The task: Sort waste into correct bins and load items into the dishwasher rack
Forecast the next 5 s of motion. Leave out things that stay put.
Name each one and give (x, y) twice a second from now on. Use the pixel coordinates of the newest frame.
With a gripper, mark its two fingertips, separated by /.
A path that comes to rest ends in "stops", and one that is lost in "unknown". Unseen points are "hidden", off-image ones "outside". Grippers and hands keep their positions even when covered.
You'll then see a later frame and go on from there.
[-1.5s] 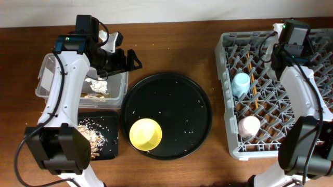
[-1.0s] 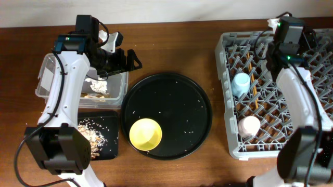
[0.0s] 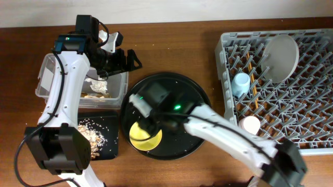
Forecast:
yellow bowl: (146, 135) (146, 135) (146, 135) (146, 135) (173, 108) (259, 93) (265, 82) (278, 81) (288, 82) (290, 90) (295, 90)
robot's right gripper: (140, 128)/(148, 119) (129, 147)/(135, 139) (134, 152)/(140, 144) (138, 147)/(138, 147) (171, 113)/(171, 113) (253, 87)/(253, 87) (271, 74)/(271, 74) (295, 83)/(295, 83) (301, 91)/(301, 91) (311, 81)/(312, 84) (313, 75)/(314, 85)

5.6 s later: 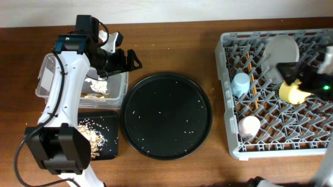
robot's left gripper: (120, 71)/(141, 65) (120, 71)/(141, 65) (120, 71)/(141, 65) (120, 71)/(141, 65) (120, 71)/(141, 66) (120, 71)/(141, 65) (120, 71)/(141, 65) (120, 71)/(141, 65) (118, 71)/(140, 65) (70, 84)/(109, 90) (77, 117)/(109, 119)
robot's right gripper: (278, 66)/(293, 71) (224, 91)/(248, 82) (223, 92)/(246, 84) (230, 77)/(258, 65) (249, 128)/(288, 112) (223, 118)/(251, 105) (231, 115)/(258, 112) stops

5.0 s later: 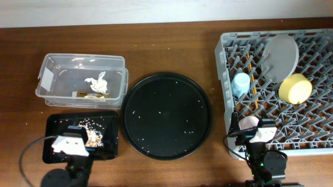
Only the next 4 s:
robot's left gripper: (77, 117)/(109, 119) (83, 112)/(113, 114) (84, 118)/(112, 117) stops

